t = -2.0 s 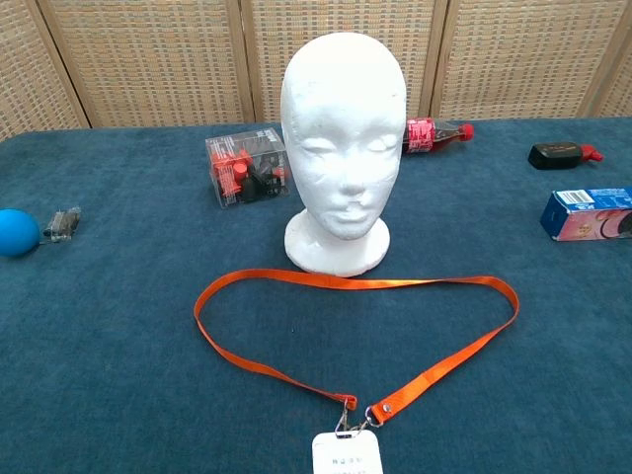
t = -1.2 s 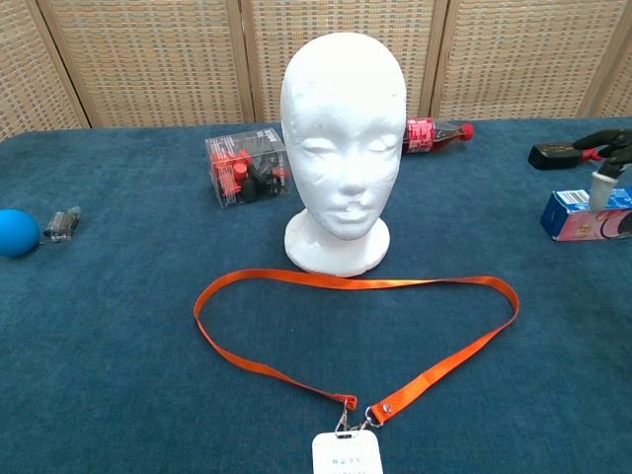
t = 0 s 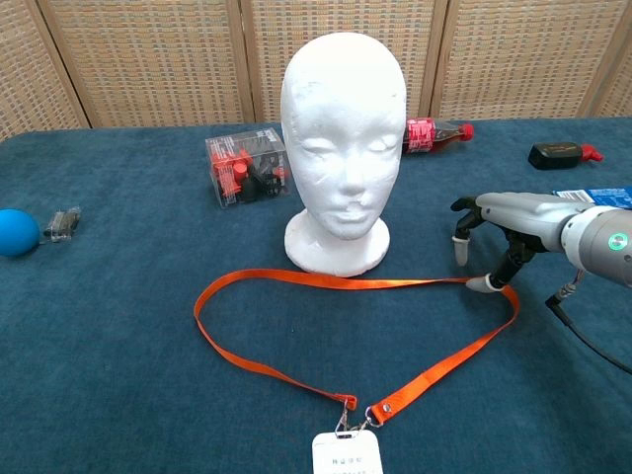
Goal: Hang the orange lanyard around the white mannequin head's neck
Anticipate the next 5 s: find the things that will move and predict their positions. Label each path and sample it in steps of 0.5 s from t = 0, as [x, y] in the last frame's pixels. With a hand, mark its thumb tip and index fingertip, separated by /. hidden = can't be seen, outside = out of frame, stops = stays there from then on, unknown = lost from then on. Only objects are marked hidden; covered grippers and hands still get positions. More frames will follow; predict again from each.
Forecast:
orange lanyard with white badge: [354, 360] [354, 360] [355, 361] [357, 360] [357, 359] [357, 356] [360, 357] [360, 358] [361, 357] [360, 352] [349, 328]
left robot hand: outside outside outside outside [0, 173]/[26, 104] [167, 256]/[204, 202] [249, 262]/[262, 249] [261, 277]/[272, 266] [264, 276]/[267, 271] [256, 257]/[258, 253] [216, 201]/[219, 195]
right robot hand: [466, 283]/[462, 265] [473, 281]/[474, 276] [477, 287]/[481, 282] [475, 283]/[479, 278] [470, 282]/[474, 277] [472, 270]/[475, 266] [486, 272]/[490, 267] [485, 274]/[489, 270] [491, 270]/[494, 266] [490, 256]/[494, 251] [479, 208]/[483, 203]

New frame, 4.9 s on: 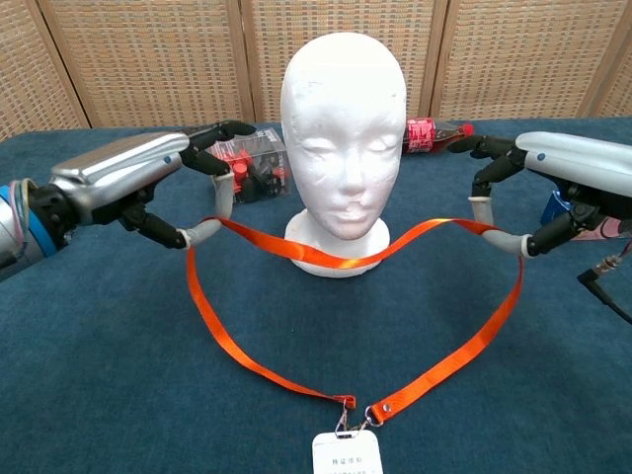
orange lanyard with white badge: [353, 340] [337, 280] [338, 215] [346, 169] [347, 222] [348, 265] [348, 269] [348, 269] [348, 269] [348, 270] [349, 286]
left robot hand: [219, 223]/[222, 218] [201, 110]/[204, 104] [199, 49]/[201, 42] [207, 42]/[207, 36] [217, 69]/[205, 18] [184, 78]/[164, 0] [42, 110]/[20, 0] outside outside outside outside
right robot hand: [483, 233]/[487, 229] [465, 106]/[466, 99] [469, 28]/[468, 24] [480, 0]/[479, 0] [476, 21]/[474, 0] [518, 35]/[514, 0] outside [606, 276]/[536, 250] [518, 305]/[459, 285] [445, 328]/[402, 316] [435, 354]/[395, 347]

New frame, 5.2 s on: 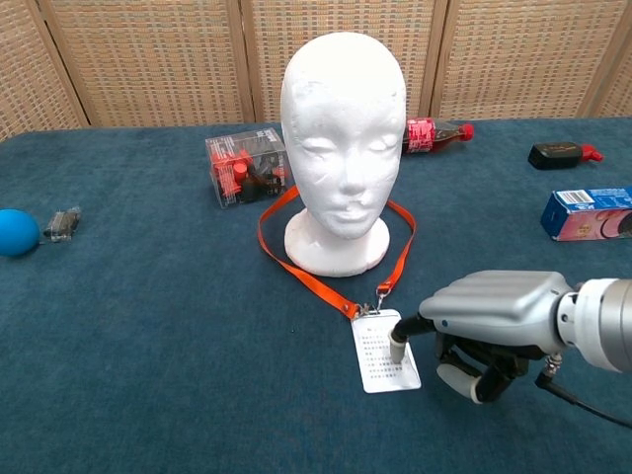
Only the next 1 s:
orange lanyard with white badge: [350, 296] [350, 318] [350, 322]
right robot hand: [438, 368]/[397, 362] [415, 356]/[367, 349] [577, 203]/[510, 172]

